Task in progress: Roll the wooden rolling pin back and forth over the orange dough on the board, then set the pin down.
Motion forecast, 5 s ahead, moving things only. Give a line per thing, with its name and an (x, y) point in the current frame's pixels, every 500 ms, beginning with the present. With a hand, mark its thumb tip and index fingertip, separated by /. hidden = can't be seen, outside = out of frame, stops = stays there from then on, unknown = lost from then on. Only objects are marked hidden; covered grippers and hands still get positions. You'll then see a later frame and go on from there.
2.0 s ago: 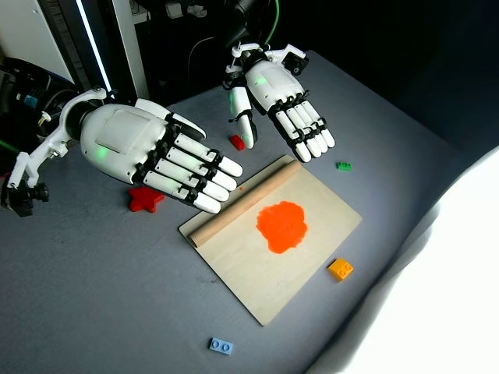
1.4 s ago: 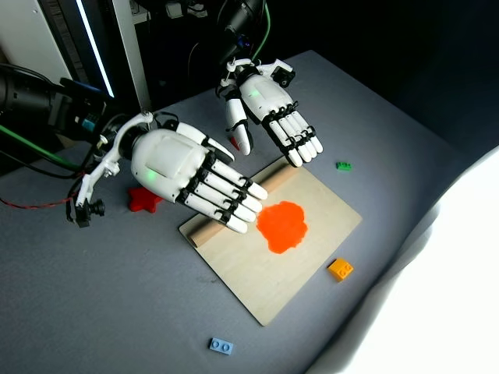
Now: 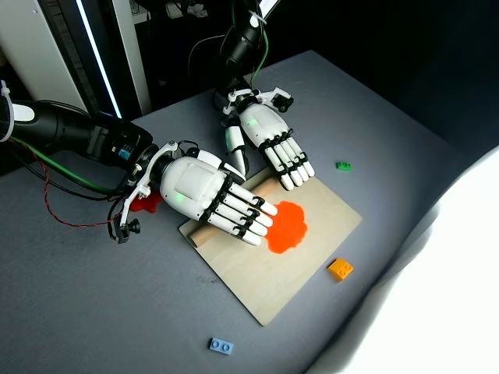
wooden rolling pin: (246, 203) (246, 203) (247, 204) (250, 207) (254, 210) (257, 213) (261, 218) (265, 222) (269, 227) (272, 230) (275, 233)
left robot hand: (244, 181)/(276, 212) (246, 189)/(276, 221) (244, 193)/(274, 226) (248, 196)/(278, 230) (251, 199)/(281, 234) (254, 204)/(284, 239) (258, 209)/(287, 245) (262, 214)/(292, 252) (265, 220)/(295, 259) (267, 226)/(296, 266) (268, 230)/(297, 271)
right robot hand: (242, 175)/(290, 189) (247, 179)/(294, 192) (248, 183)/(296, 196) (251, 187)/(299, 200) (254, 191)/(302, 204) (258, 195)/(306, 209) (263, 199)/(311, 213) (268, 203)/(316, 217) (269, 206)/(317, 223) (273, 210)/(322, 227) (279, 214)/(329, 232)

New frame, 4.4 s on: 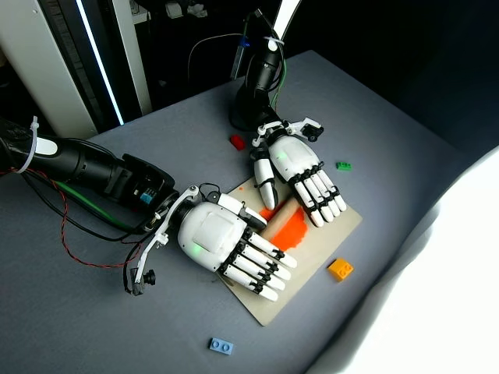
wooden rolling pin: (271, 229) (274, 232) (277, 235) (280, 238) (283, 242) (286, 245) stops
left robot hand: (267, 225)/(296, 265) (267, 229)/(296, 270) (269, 232)/(298, 274) (272, 235)/(301, 278) (275, 238)/(304, 282) (279, 240)/(308, 285) (286, 241)/(315, 286) stops
right robot hand: (271, 209)/(320, 226) (278, 213)/(328, 231) (282, 216)/(332, 235) (285, 220)/(336, 239) (288, 224)/(339, 244) (291, 228)/(342, 249) (293, 232)/(343, 253) (293, 233)/(342, 255) (293, 232)/(342, 254) (292, 231)/(342, 254) (290, 229)/(339, 251)

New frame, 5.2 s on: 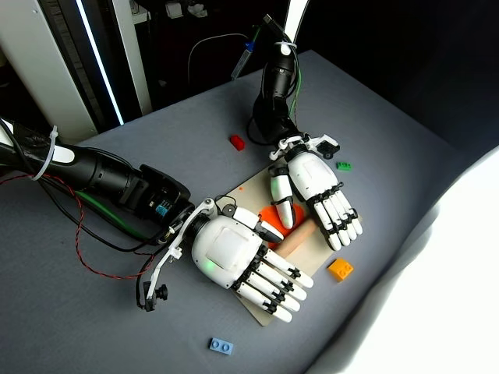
wooden rolling pin: (285, 248) (282, 246) (279, 245) (276, 242) (274, 239) (271, 236) (269, 233) (266, 228) (262, 223) (257, 214) (254, 208)
left robot hand: (283, 238)/(312, 284) (281, 235)/(310, 280) (278, 231)/(303, 273) (274, 226)/(298, 267) (271, 220)/(293, 260) (268, 215)/(288, 254) (264, 211)/(284, 250) (260, 207)/(280, 245) (257, 203)/(277, 240) (254, 199)/(274, 236) (252, 197)/(271, 234)
right robot hand: (288, 228)/(337, 249) (286, 225)/(334, 248) (285, 223)/(330, 245) (282, 217)/(325, 240) (279, 211)/(321, 234) (275, 206)/(317, 228) (272, 201)/(313, 223) (269, 197)/(310, 220) (266, 194)/(308, 216) (262, 189)/(302, 212) (258, 187)/(297, 210)

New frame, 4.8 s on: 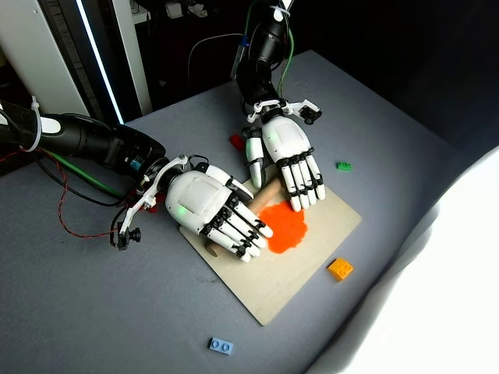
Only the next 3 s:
left robot hand: (253, 197)/(272, 235) (251, 196)/(270, 233) (251, 196)/(271, 234) (256, 196)/(276, 234) (260, 193)/(284, 231) (246, 185)/(273, 229) (207, 182)/(237, 236)
right robot hand: (258, 187)/(297, 210) (258, 186)/(297, 210) (258, 186)/(297, 210) (260, 186)/(298, 210) (264, 185)/(305, 209) (269, 179)/(312, 204) (271, 166)/(316, 196)

